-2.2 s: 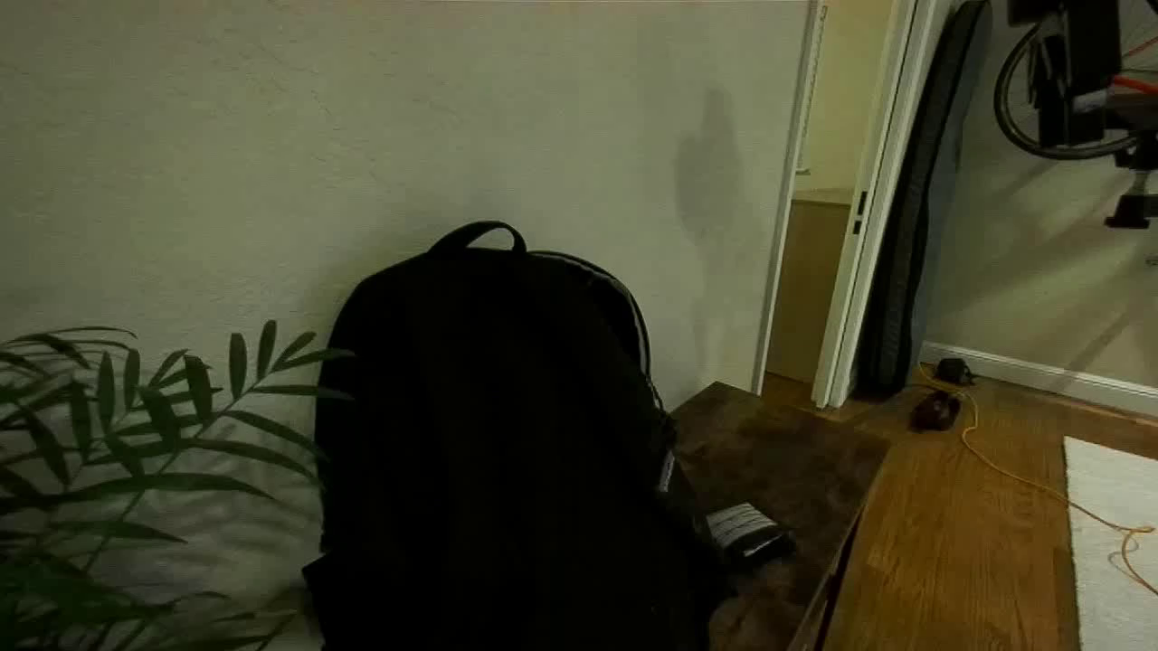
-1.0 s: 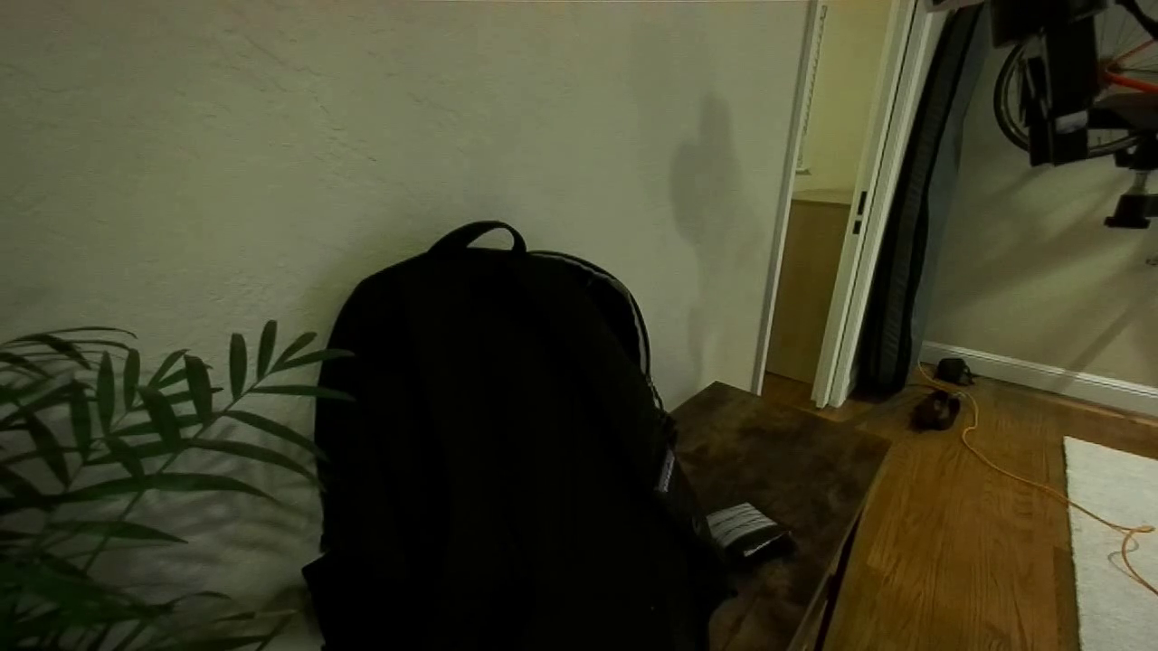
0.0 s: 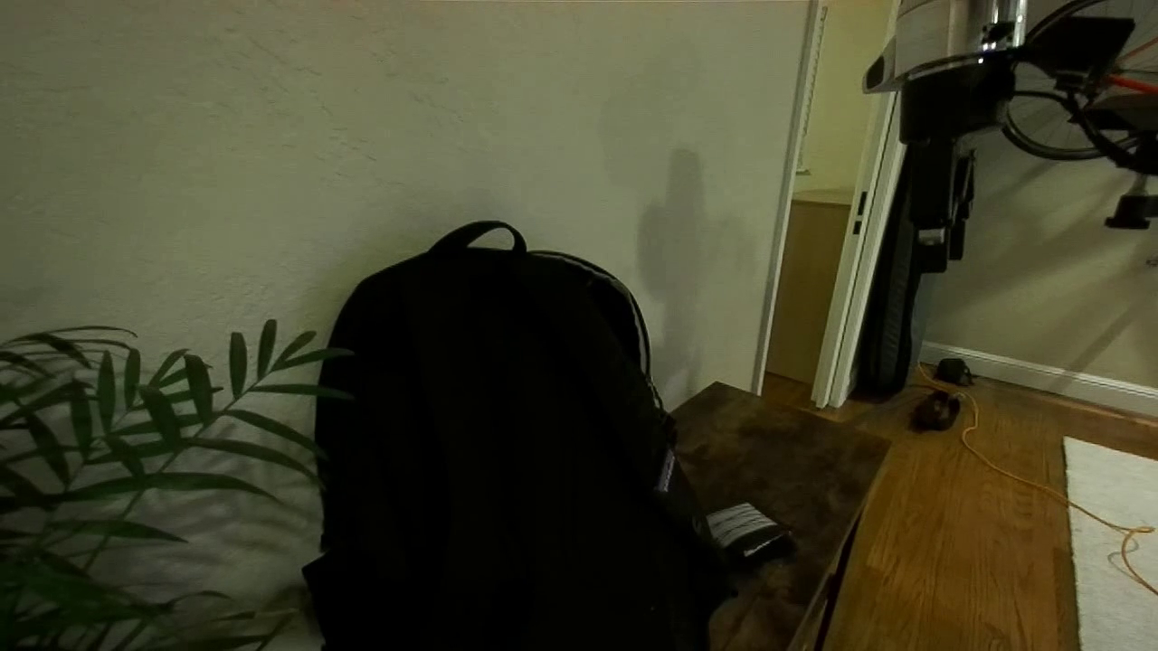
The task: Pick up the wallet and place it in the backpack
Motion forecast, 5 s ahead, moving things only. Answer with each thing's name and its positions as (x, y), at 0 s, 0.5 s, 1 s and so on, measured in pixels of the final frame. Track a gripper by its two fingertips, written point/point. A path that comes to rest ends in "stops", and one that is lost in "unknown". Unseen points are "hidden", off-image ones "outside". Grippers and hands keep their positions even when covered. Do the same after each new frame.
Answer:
gripper: (946, 257)/(930, 270) (943, 267)/(924, 281) (927, 272)/(905, 287) (883, 318)/(850, 337) (863, 358)/(826, 378) (862, 362)/(826, 383) (856, 390)/(821, 415) (837, 433)/(797, 459) (834, 470)/(792, 500) (836, 487)/(795, 519) (837, 504)/(797, 538)

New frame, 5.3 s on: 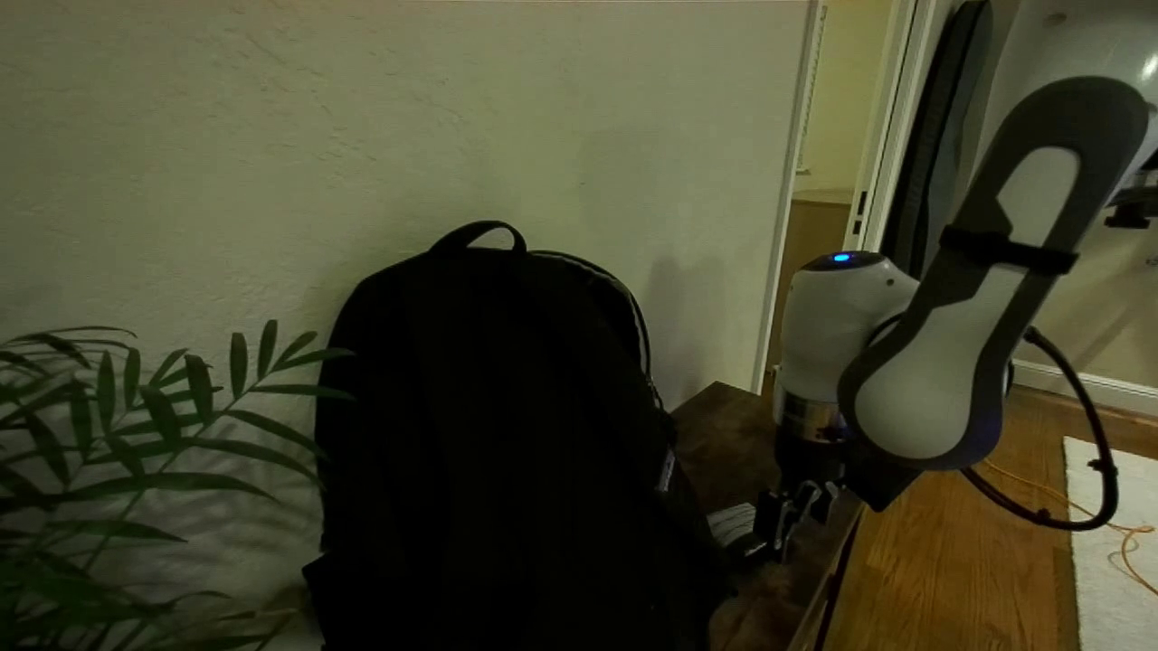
black wallet with gray stripes: (746, 537) (746, 537) (746, 537) (742, 523) (738, 508) stops
gripper: (817, 517)/(778, 553) (791, 525)/(752, 561) (769, 512)/(728, 545) (754, 493)/(712, 522) (743, 477)/(700, 502) (743, 483)/(698, 509) (743, 490)/(699, 517) (744, 493)/(701, 524) (750, 484)/(709, 516) (759, 497)/(720, 533) (748, 501)/(722, 527)

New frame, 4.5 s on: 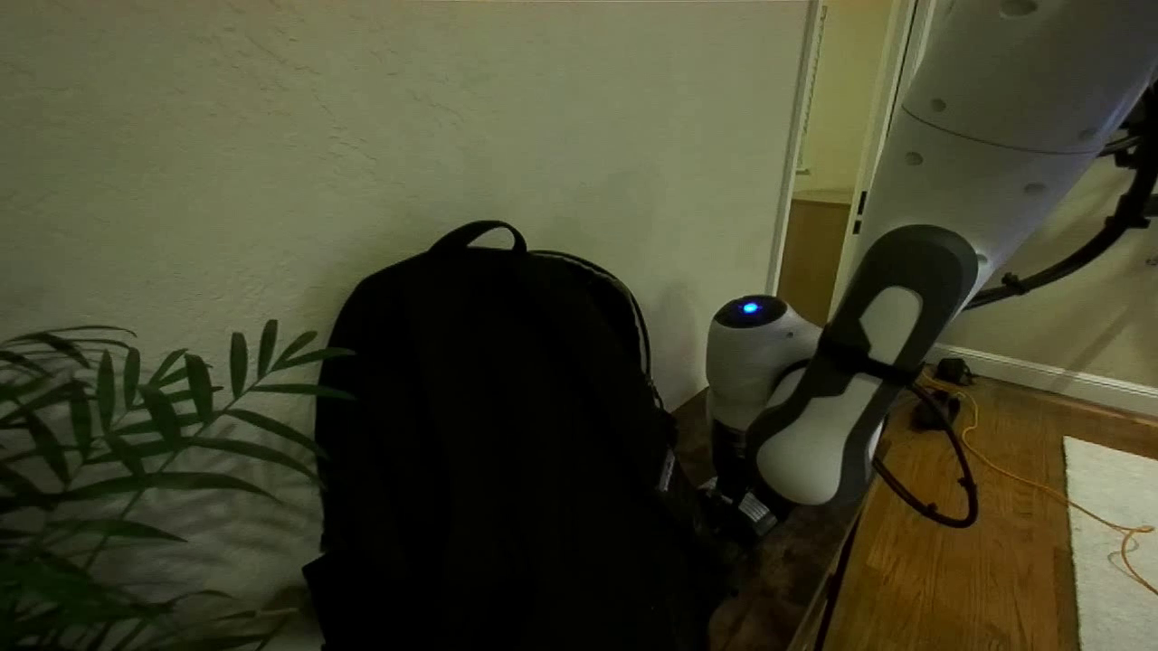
black wallet with gray stripes: (738, 512) (733, 512) (733, 504) (735, 501) (723, 495) (729, 492) (729, 494) (731, 493) (739, 505) (739, 523) (734, 540)
gripper: (759, 497)/(720, 533) (748, 501)/(722, 526) (736, 505)/(730, 511) (735, 509)/(731, 513) (719, 503)/(715, 507) (739, 496)/(735, 499) (739, 492)/(735, 493) (738, 488)/(735, 488) (756, 497)/(752, 497) (762, 500)/(743, 502) (759, 482)/(730, 486)

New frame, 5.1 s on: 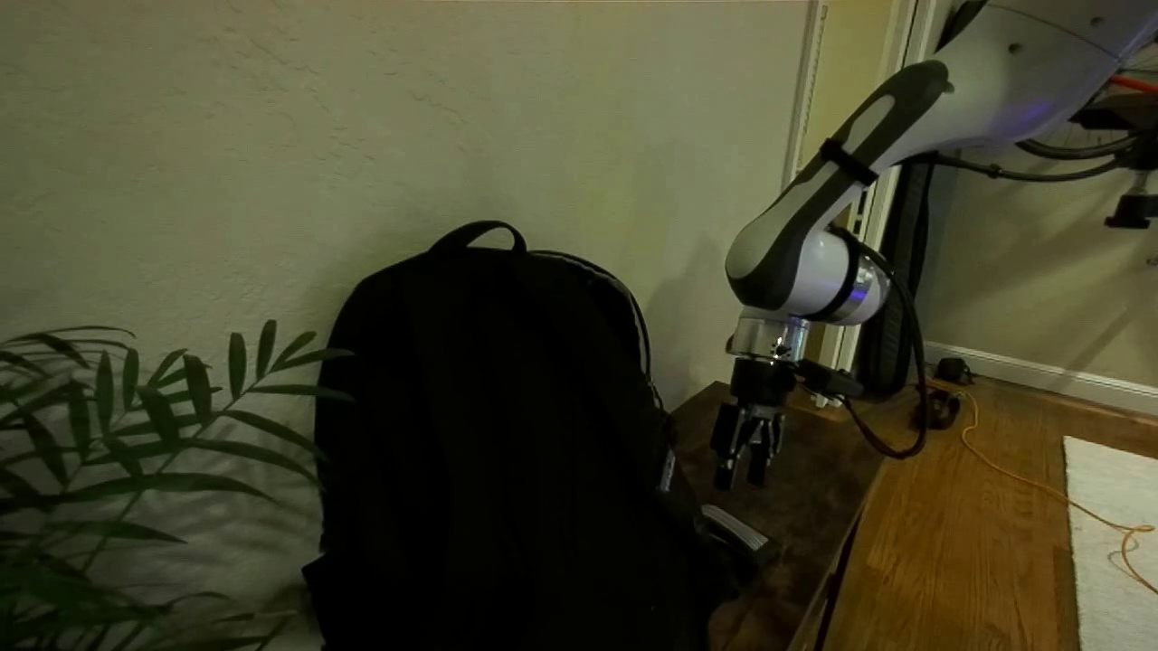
gripper: (756, 483)/(728, 488) (752, 502)/(732, 525) (742, 503)/(728, 545) (749, 481)/(726, 525) (758, 495)/(730, 540) (755, 498)/(727, 546) (753, 509)/(730, 554) (740, 521)/(730, 541) (733, 528)/(732, 530) (732, 533)/(731, 536) (742, 515)/(741, 517)

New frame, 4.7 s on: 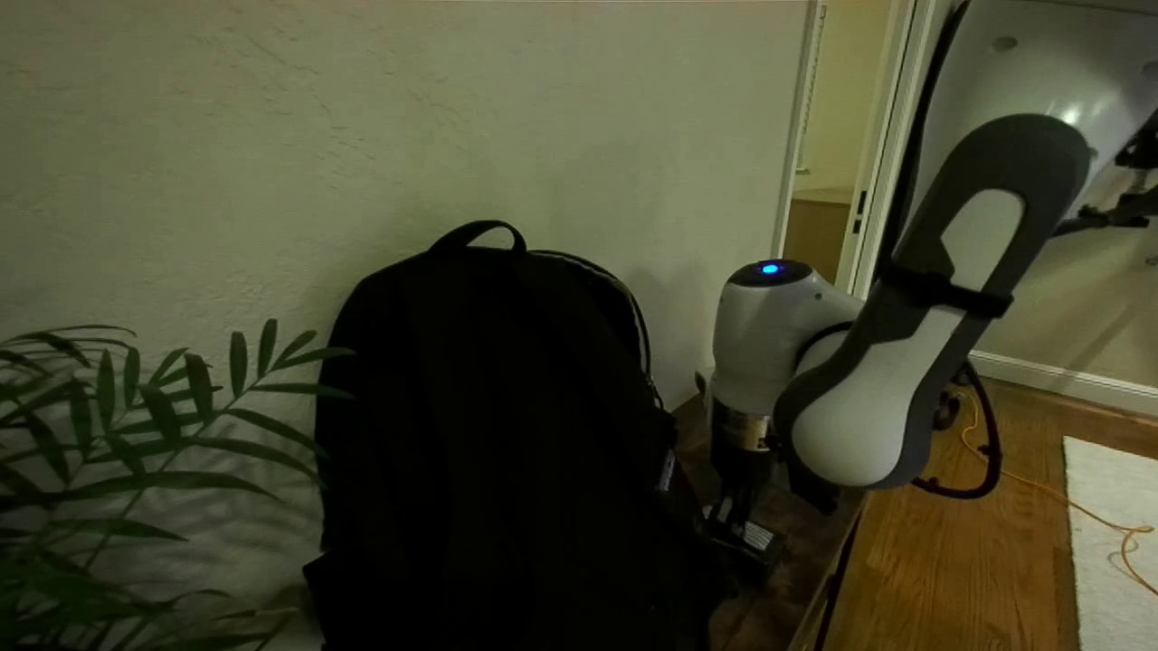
black wallet with gray stripes: (742, 542) (745, 527) (749, 512) stops
gripper: (734, 535)/(733, 537) (746, 501)/(745, 503) (757, 480)/(756, 481) (753, 472)/(752, 474) (753, 460)/(741, 476) (750, 444)/(728, 471) (751, 464)/(723, 497) (760, 457)/(730, 495) (783, 478)/(751, 517) (759, 493)/(735, 523) (738, 493)/(729, 505)

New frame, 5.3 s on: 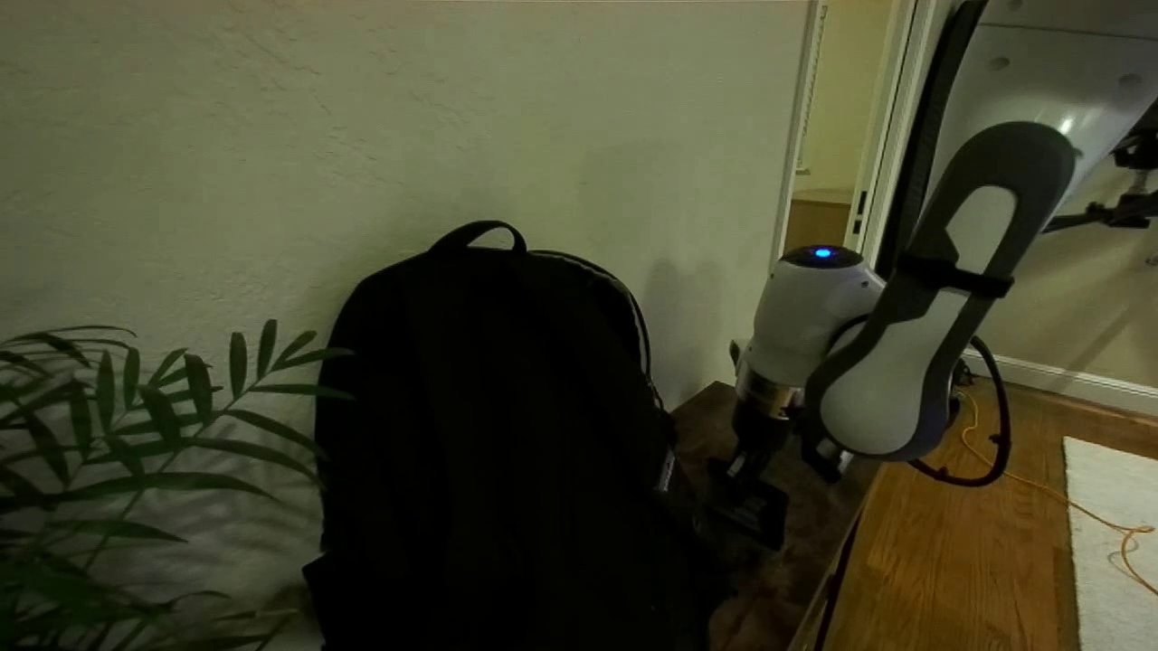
black wallet with gray stripes: (747, 505) (767, 505) (796, 488) (788, 450) (742, 398) (692, 348) (653, 312) (636, 292) (627, 282) stops
gripper: (740, 492)/(735, 499) (761, 497)/(755, 504) (787, 479)/(782, 486) (779, 444)/(774, 452) (733, 389)/(726, 397) (686, 339)/(679, 346) (647, 301)/(639, 307) (631, 280)/(622, 287) (621, 266)/(612, 273) stops

